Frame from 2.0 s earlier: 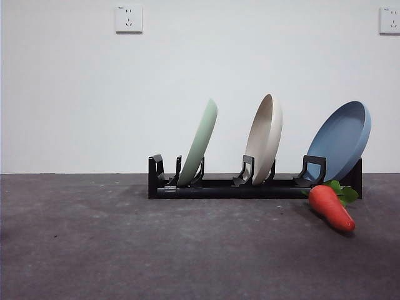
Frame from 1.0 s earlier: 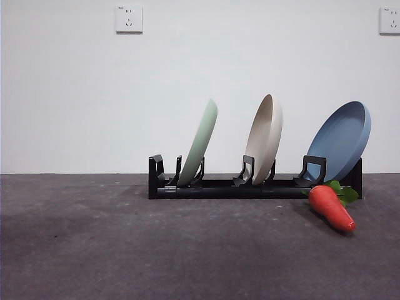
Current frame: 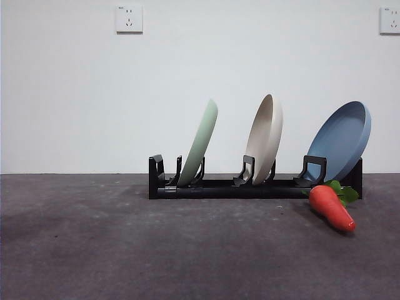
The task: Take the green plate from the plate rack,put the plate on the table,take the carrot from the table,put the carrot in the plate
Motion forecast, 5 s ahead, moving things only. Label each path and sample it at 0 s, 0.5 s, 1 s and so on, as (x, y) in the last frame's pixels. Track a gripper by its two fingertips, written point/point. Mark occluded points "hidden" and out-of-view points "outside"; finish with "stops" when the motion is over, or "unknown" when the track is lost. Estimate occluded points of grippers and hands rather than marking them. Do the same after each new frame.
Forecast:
green plate: (198, 142) (198, 142) (198, 142) (198, 142) (196, 141) (199, 127) (198, 56) (175, 81) (192, 180) (203, 215) (204, 217)
left gripper: outside (119, 14)/(150, 1) (184, 81)/(221, 68) (192, 118)/(223, 113) (205, 124)/(215, 124) (208, 106)/(214, 107) outside (189, 79)/(195, 78) (196, 186)/(202, 194) (203, 234)/(221, 249) (223, 82)/(247, 90)

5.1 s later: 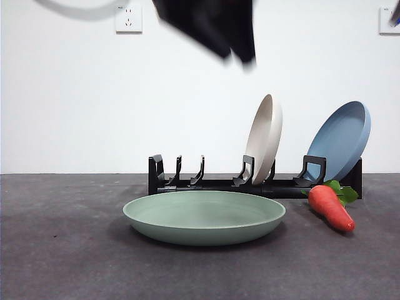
orange carrot with green leaves: (331, 206) (331, 206) (332, 206) (341, 209) (346, 210) (241, 153) (207, 207) (204, 206) stops
right gripper: (391, 26)/(399, 53) (315, 163)/(377, 179) (308, 208)/(360, 212) (318, 214)/(353, 209) (322, 216)/(352, 208) (219, 152)/(250, 150) (189, 209)/(223, 205) (244, 99)/(302, 123) outside outside outside

